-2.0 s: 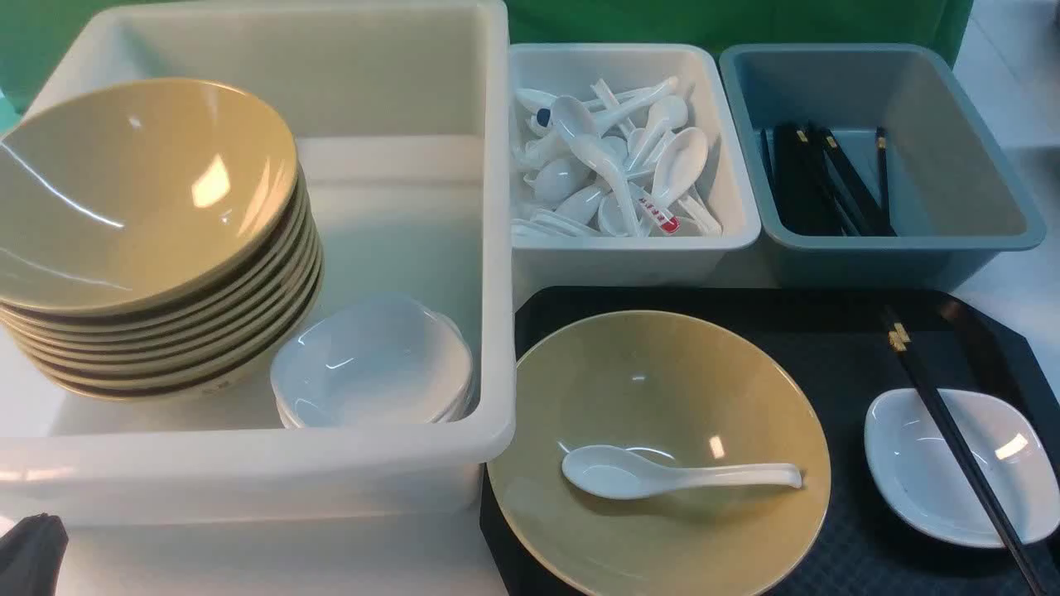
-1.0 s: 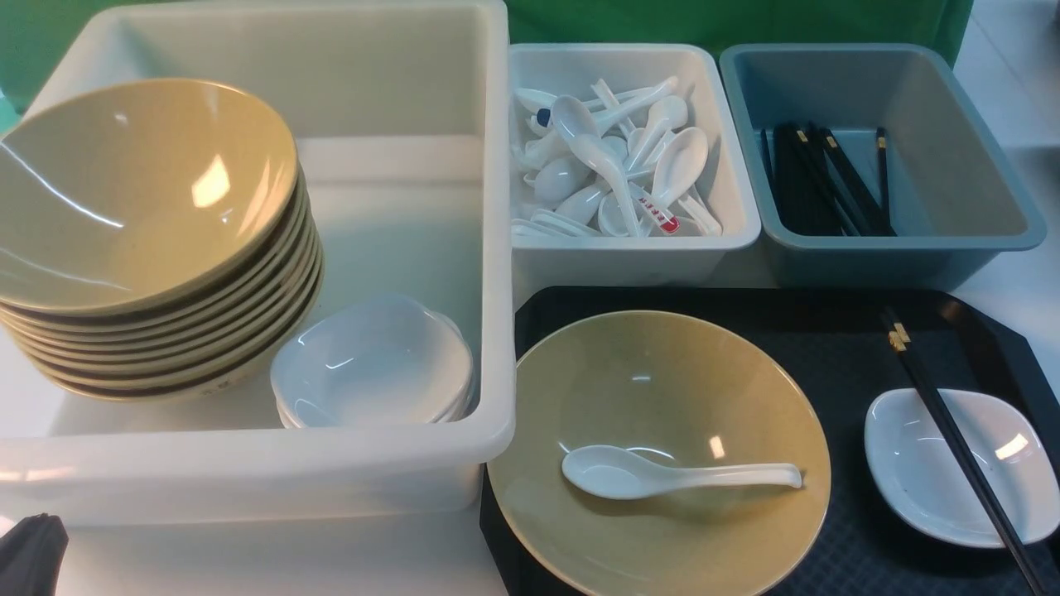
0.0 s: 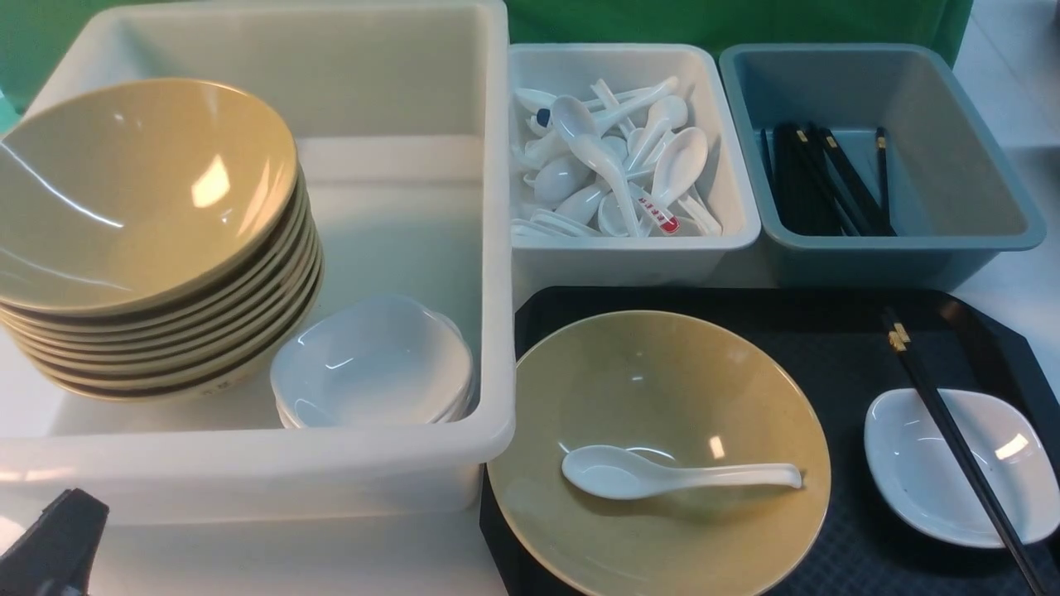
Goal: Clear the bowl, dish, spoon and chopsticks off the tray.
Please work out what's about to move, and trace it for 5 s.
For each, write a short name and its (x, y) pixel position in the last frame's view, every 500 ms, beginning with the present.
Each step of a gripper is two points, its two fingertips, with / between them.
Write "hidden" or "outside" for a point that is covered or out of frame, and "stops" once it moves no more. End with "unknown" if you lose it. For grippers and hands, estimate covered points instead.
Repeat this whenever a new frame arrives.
black chopsticks: (964, 454) (964, 454) (964, 454) (964, 454) (964, 454) (957, 397) (939, 256) (921, 114) (882, 111) (838, 182) (838, 182)
robot's left gripper: (90, 513)/(90, 513) (88, 479)/(88, 479) (59, 317)/(59, 317) (353, 397)/(353, 397) (550, 448)/(550, 448) (531, 453)/(531, 453) (544, 429)/(544, 429) (545, 414)/(545, 414) (518, 416)/(518, 416) (511, 246)/(511, 246) (357, 450)/(357, 450)
robot's right gripper: outside outside outside (1022, 360)/(1030, 356) (929, 413)/(997, 386) (915, 449)/(981, 430) (964, 449)/(983, 442) (942, 55)/(963, 51) (852, 79)/(882, 79) (827, 94)/(888, 73) (774, 382)/(803, 318)

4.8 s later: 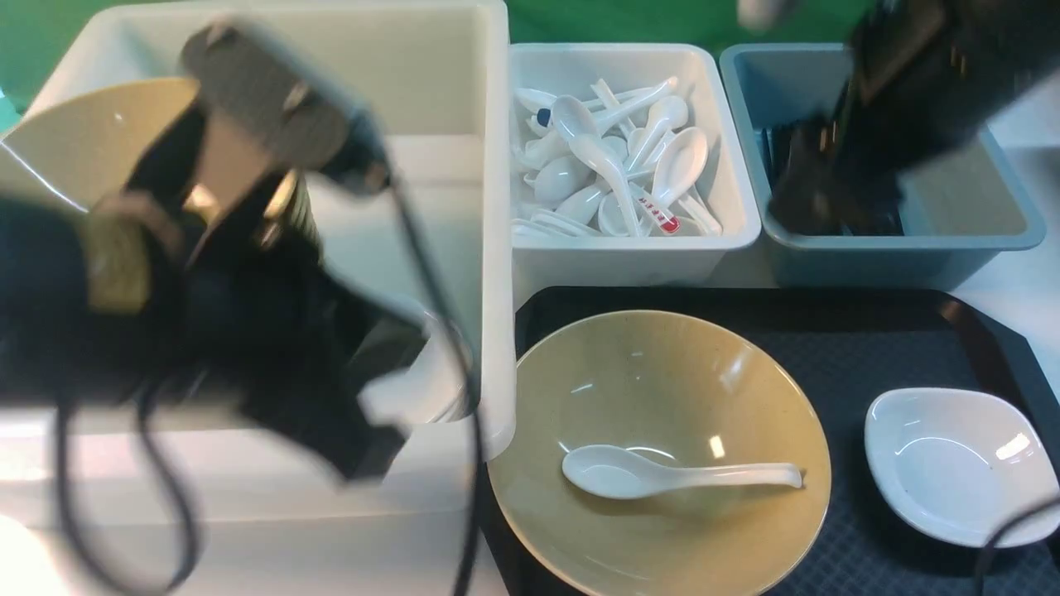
white soup spoon: (676, 473) (676, 473) (689, 353) (688, 144) (654, 108) (634, 156) (634, 156) hidden hidden hidden (634, 156)
large tan bowl: (659, 457) (659, 457) (659, 457) (659, 457) (659, 457) (659, 457) (659, 457) (708, 458) (691, 421) (359, 232) (98, 109)
robot's left gripper: (407, 342)/(407, 342) (357, 478)/(357, 478) (357, 484)/(357, 484) (364, 466)/(364, 466) (387, 448)/(387, 448) (493, 266)/(494, 267) (592, 282)/(622, 326) (617, 345)/(636, 377) (692, 278)/(695, 280) (276, 20)/(279, 20) outside
robot's right gripper: (784, 216)/(834, 167) (730, 485)/(739, 418) (706, 477)/(708, 457) (708, 54)/(727, 43) (635, 131)/(692, 118) (816, 17)/outside (1003, 261)/(1040, 242) (1002, 272)/(1037, 253) (1001, 271)/(1037, 251) (838, 92)/(850, 80) (555, 255)/(558, 250)

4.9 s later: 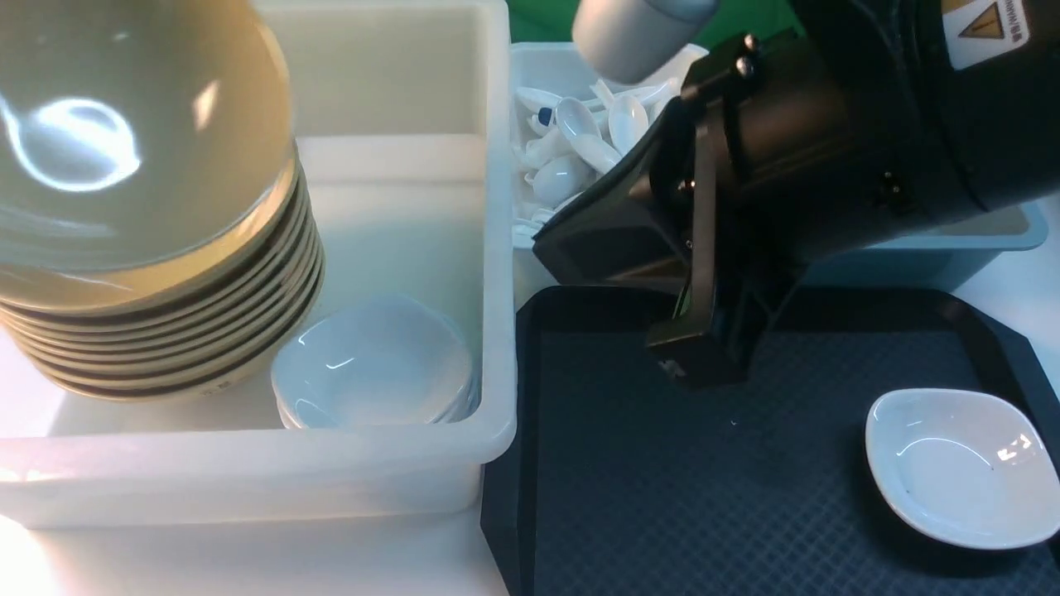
large tan bowl: (96, 103) (114, 150) (128, 185) stops
small white dish: (964, 469) (964, 469) (964, 469) (964, 469) (964, 469) (955, 454) (825, 242) (677, 60) (375, 273) (360, 339) (362, 358)
robot's left gripper: outside outside outside (567, 271)/(568, 272) (834, 383)/(852, 403) (878, 415)/(928, 449) (944, 376)/(946, 378) outside (290, 236)/(292, 237) (293, 295)/(310, 301) (128, 151)/(221, 184)
robot's right gripper: (554, 256)/(558, 251) (556, 254)/(559, 248) (640, 233)/(644, 228) (976, 264)/(982, 260) outside outside outside (996, 315)/(1002, 309) (618, 337)/(622, 329) (578, 372)/(582, 364) (590, 361)/(594, 353)

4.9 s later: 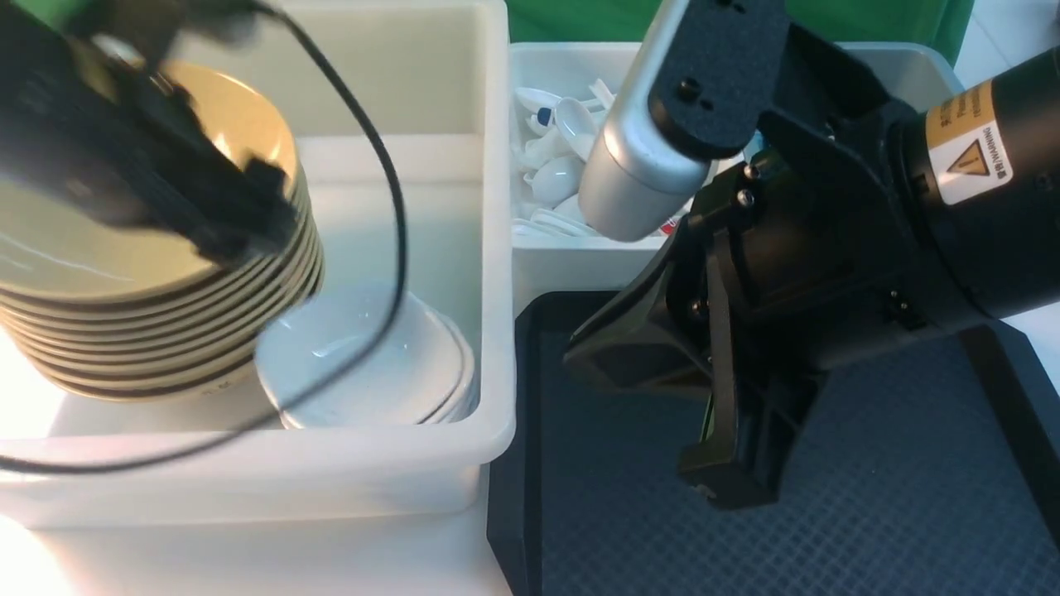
robot's left gripper: (201, 211)/(279, 240) outside outside outside outside outside outside outside outside outside outside
robot's right gripper: (585, 366)/(588, 358) (693, 300)/(697, 292) (873, 337)/(878, 327) (930, 349)/(935, 339) (1019, 357)/(1025, 350) outside outside outside outside stops

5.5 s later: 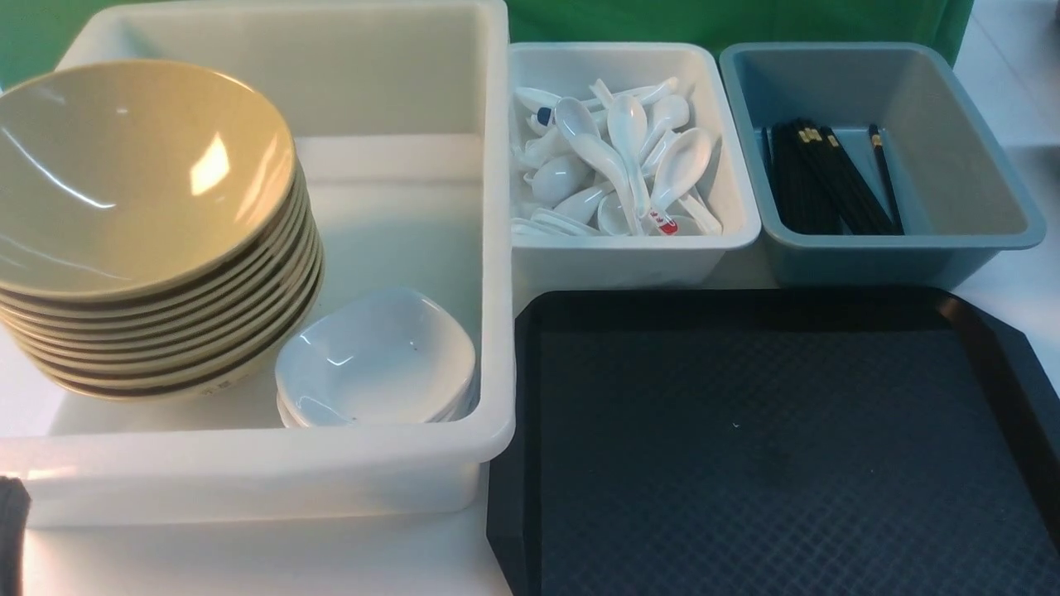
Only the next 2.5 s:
robot's left gripper: (4, 492)/(5, 492) (60, 535)/(61, 535) stops

